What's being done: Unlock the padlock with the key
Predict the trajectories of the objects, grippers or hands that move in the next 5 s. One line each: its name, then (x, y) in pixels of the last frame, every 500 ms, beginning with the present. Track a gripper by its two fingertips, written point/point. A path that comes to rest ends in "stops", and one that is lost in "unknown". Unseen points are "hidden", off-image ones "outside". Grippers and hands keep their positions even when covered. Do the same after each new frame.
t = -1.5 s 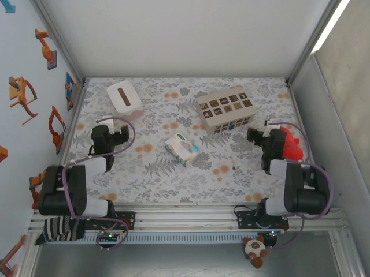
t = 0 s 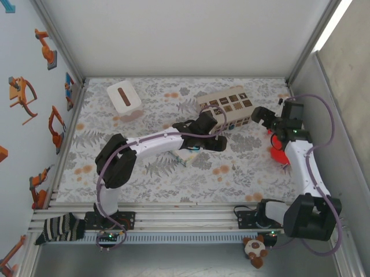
tissue pack: (183, 149) (179, 149) (153, 147) (141, 145) (135, 142) stops
beige house-shaped box: (225, 110) (225, 110) (225, 110) (224, 110) (221, 110) (208, 116) (194, 123) (186, 128) stops
small blue padlock: (232, 126) (232, 126) (232, 126) (230, 127) (228, 127) (213, 133) (198, 140) (188, 146) (186, 148) stops
robot's left gripper: (205, 141)/(223, 145) (202, 148)/(219, 149) (173, 154)/(191, 154) (153, 145)/(171, 141) (176, 119)/(191, 112) (185, 119)/(199, 112) (171, 130)/(185, 123) (160, 132)/(175, 124) (159, 126)/(174, 118) (162, 121)/(176, 114) (151, 116)/(166, 109)
robot's right gripper: (256, 113)/(274, 122) (250, 99)/(266, 108) (244, 98)/(258, 106) (237, 96)/(251, 104) (231, 98)/(244, 105) (218, 103)/(231, 108) (202, 110)/(217, 114) (194, 120)/(210, 124) (199, 124)/(217, 126) (199, 131)/(216, 133) (207, 135)/(225, 136)

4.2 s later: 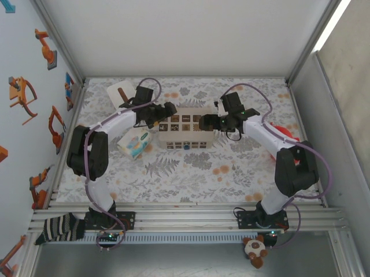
robot's left gripper: (161, 121)/(175, 113) (161, 117)/(176, 110) (144, 116)/(160, 110) (138, 129)/(155, 124) (138, 131)/(156, 125) (139, 131)/(156, 126) (139, 131)/(156, 126) (139, 131)/(156, 126) (138, 132)/(155, 127) (137, 126)/(153, 119) (147, 124)/(161, 117)
robot's right gripper: (201, 125)/(219, 126) (195, 133)/(212, 136) (221, 144)/(235, 145) (230, 167)/(240, 167) (228, 168)/(237, 167) (228, 170)/(234, 169) (229, 169)/(232, 169) (229, 168)/(231, 168) (230, 166)/(230, 166) (227, 141)/(227, 141) (206, 128)/(206, 128)

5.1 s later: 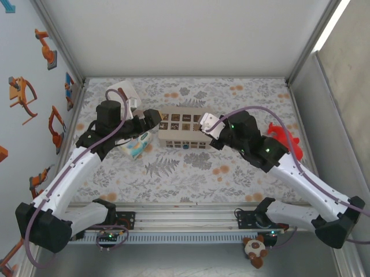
small key: hidden hidden (176, 118) (173, 118) (173, 118) (175, 119) (176, 119) (171, 112) (168, 103) (173, 103) (173, 102)
robot's left gripper: (148, 125)/(162, 118) (155, 124)/(162, 111) (169, 124)/(166, 108) (180, 117)/(174, 105) (179, 115)/(174, 105) (177, 114)/(175, 110) (176, 113)/(176, 113) (173, 105)/(173, 105) (171, 99)/(171, 99) (173, 98)/(173, 98) (173, 97)/(173, 97)
robot's right gripper: (203, 127)/(204, 127) (198, 120)/(198, 120) (187, 116)/(188, 116) (174, 118)/(174, 118) (175, 117)/(175, 117) (177, 118)/(177, 118) (178, 118)/(178, 118) (182, 119)/(188, 114) (186, 116)/(192, 109) (178, 111)/(180, 106) (171, 114)/(172, 110)

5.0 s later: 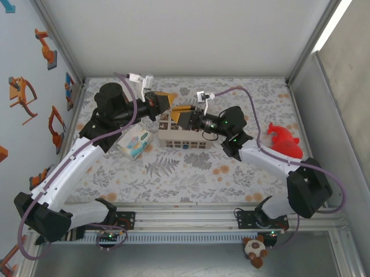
small key: (173, 102) (172, 103) (171, 103) (175, 109) (178, 115) (181, 118) (184, 119) (181, 119) (178, 118) (177, 117) (175, 117)
robot's left gripper: (173, 97)/(173, 97) (173, 97)/(174, 97) (173, 97)/(173, 98) (170, 95)/(175, 99) (134, 92)/(141, 90) (133, 117)/(136, 105) (150, 119)/(151, 108) (164, 118)/(165, 108) (168, 117)/(168, 106) (173, 119)/(173, 109) (174, 116)/(175, 113)
robot's right gripper: (171, 114)/(173, 110) (168, 111)/(168, 109) (168, 110)/(168, 109) (168, 110)/(168, 110) (177, 117)/(177, 117) (189, 114)/(189, 114) (187, 119)/(187, 119) (182, 120)/(182, 120) (181, 119)/(181, 119) stops

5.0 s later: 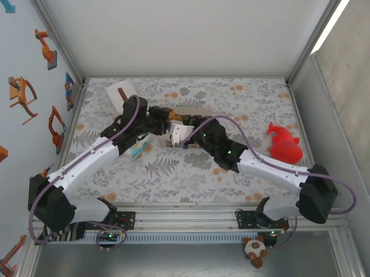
small key: (175, 117) (175, 117) (162, 114) (159, 108) (167, 108) (172, 108) (172, 109) stops
robot's left gripper: (174, 116)/(175, 113) (173, 114)/(173, 113) (161, 108)/(161, 107) (159, 98)/(159, 98) (168, 101)/(168, 101) (176, 102)/(176, 102) (176, 102)/(176, 102) (175, 101)/(175, 101) stops
robot's right gripper: (179, 118)/(179, 118) (178, 117)/(178, 117) (177, 129)/(182, 117) (190, 113)/(197, 106) (184, 108)/(186, 104) (174, 112)/(175, 109) (171, 114)/(171, 112) (170, 113)/(170, 111) (170, 112)/(170, 111) (171, 112)/(171, 110) (174, 113)/(175, 111)

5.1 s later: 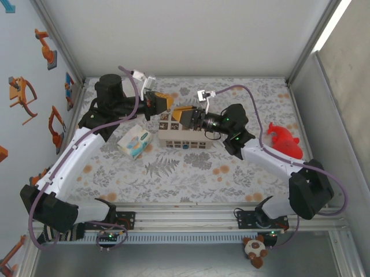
beige house-shaped box: (186, 128) (186, 128) (186, 128) (186, 128) (186, 128) (186, 128) (186, 128) (186, 126) (188, 119) stops
small blue padlock: (186, 147) (186, 147) (186, 147) (186, 147) (186, 147) (186, 147) (186, 147) (185, 146) (180, 137) (180, 137) hidden
small key: (169, 110) (169, 109) (168, 109) (168, 109) (169, 110) (187, 115) (199, 128) (203, 127) (205, 128) (201, 120) (201, 120)
robot's left gripper: (173, 101)/(173, 101) (173, 101)/(173, 101) (173, 101)/(173, 101) (172, 101)/(172, 101) (170, 99)/(173, 103) (146, 100)/(160, 109) (158, 155)/(173, 153) (167, 143)/(180, 137) (164, 128)/(177, 122) (169, 133)/(180, 132) (173, 139)/(181, 138)
robot's right gripper: (173, 113)/(174, 111) (169, 113)/(170, 111) (167, 112)/(168, 111) (167, 111)/(168, 111) (168, 112)/(168, 112) (187, 118)/(187, 118) (201, 131)/(201, 131) (205, 132)/(205, 132) (205, 132)/(205, 132) (202, 123)/(203, 124) (203, 125)/(203, 125)

